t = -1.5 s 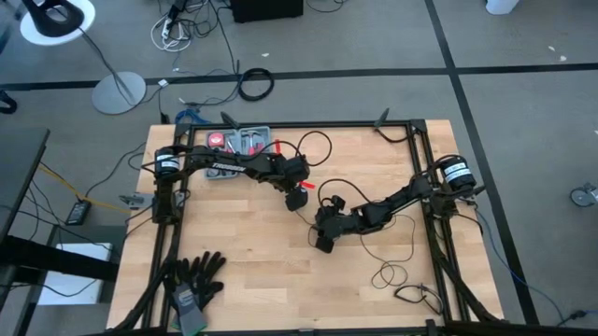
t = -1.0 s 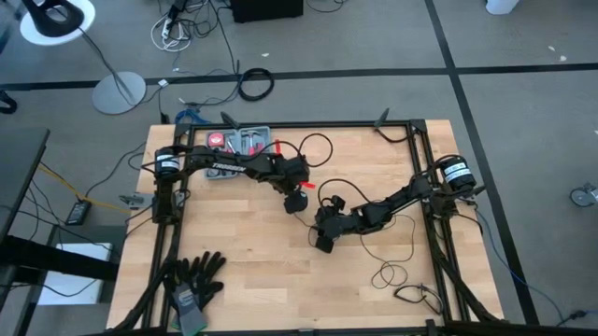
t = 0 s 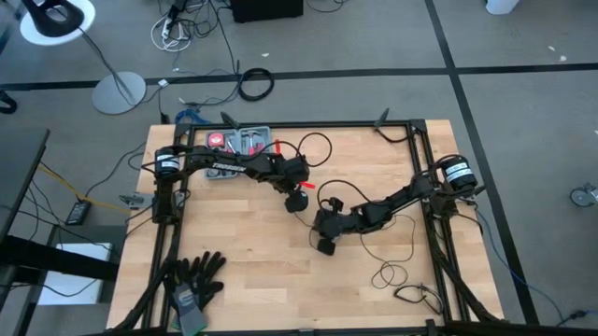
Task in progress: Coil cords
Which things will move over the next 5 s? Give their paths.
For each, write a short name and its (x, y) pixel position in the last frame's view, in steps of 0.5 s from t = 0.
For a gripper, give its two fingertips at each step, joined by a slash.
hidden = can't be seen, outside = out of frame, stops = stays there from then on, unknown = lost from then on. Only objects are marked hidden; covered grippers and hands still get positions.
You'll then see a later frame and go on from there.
robot's right gripper: (314, 232)/(316, 226) (336, 238)/(336, 238) (359, 250)/(359, 250) (354, 244)/(354, 244) (335, 234)/(336, 234) (311, 225)/(312, 221) (310, 232)/(312, 226) (329, 237)/(329, 237) (349, 240)/(349, 240) (365, 244)/(365, 244) (370, 236)/(370, 236)

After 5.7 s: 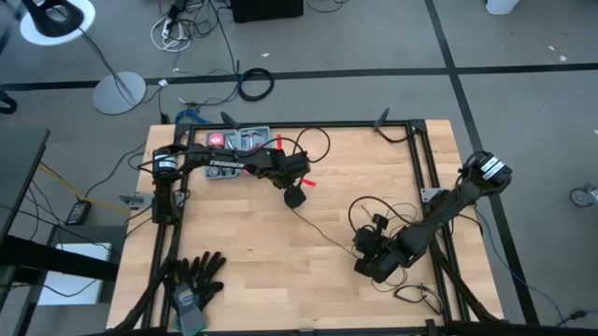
robot's right gripper: (354, 240)/(354, 240) (354, 241)/(354, 241) (353, 239)/(353, 239) (323, 227)/(326, 221) (303, 226)/(306, 215) (306, 227)/(306, 226) (341, 236)/(341, 236) (373, 239)/(373, 239) (375, 237)/(375, 236) (332, 221)/(333, 218) (310, 212)/(312, 204)

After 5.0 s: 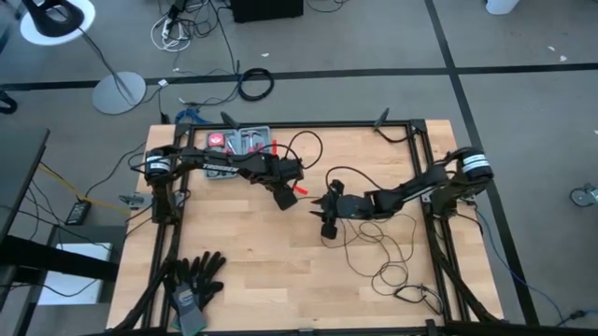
robot's right gripper: (311, 212)/(313, 204) (307, 210)/(309, 201) (307, 210)/(308, 201) (306, 210)/(307, 202) (317, 213)/(317, 213) (352, 231)/(352, 231) (394, 242)/(394, 242) (365, 214)/(365, 214) (314, 218)/(315, 213) (303, 225)/(304, 215) (318, 229)/(318, 229)

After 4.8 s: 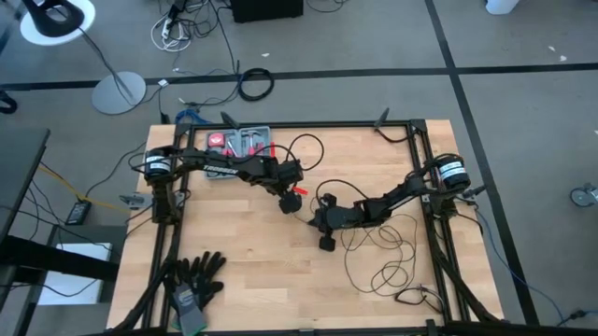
robot's left gripper: (283, 184)/(291, 197) (283, 184)/(291, 197) (283, 184)/(291, 197) (284, 184)/(292, 197) (295, 183)/(301, 198) (288, 181)/(292, 196) (272, 190)/(275, 205) (260, 191)/(259, 207) (259, 191)/(258, 206) (259, 190)/(255, 205) (257, 184)/(255, 198)
robot's right gripper: (309, 225)/(309, 224) (339, 235)/(339, 235) (362, 238)/(362, 238) (360, 233)/(360, 232) (340, 229)/(342, 221) (325, 214)/(328, 206) (329, 208)/(332, 199) (349, 205)/(352, 197) (366, 205)/(367, 197) (371, 207)/(371, 198) (373, 206)/(373, 198)

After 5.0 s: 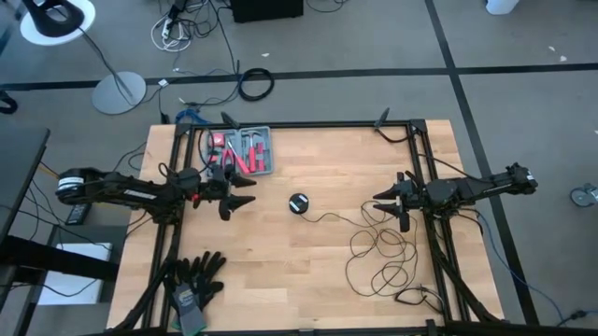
robot's left gripper: (257, 184)/(255, 198) (251, 182)/(251, 198) (240, 180)/(242, 195) (235, 183)/(236, 200) stops

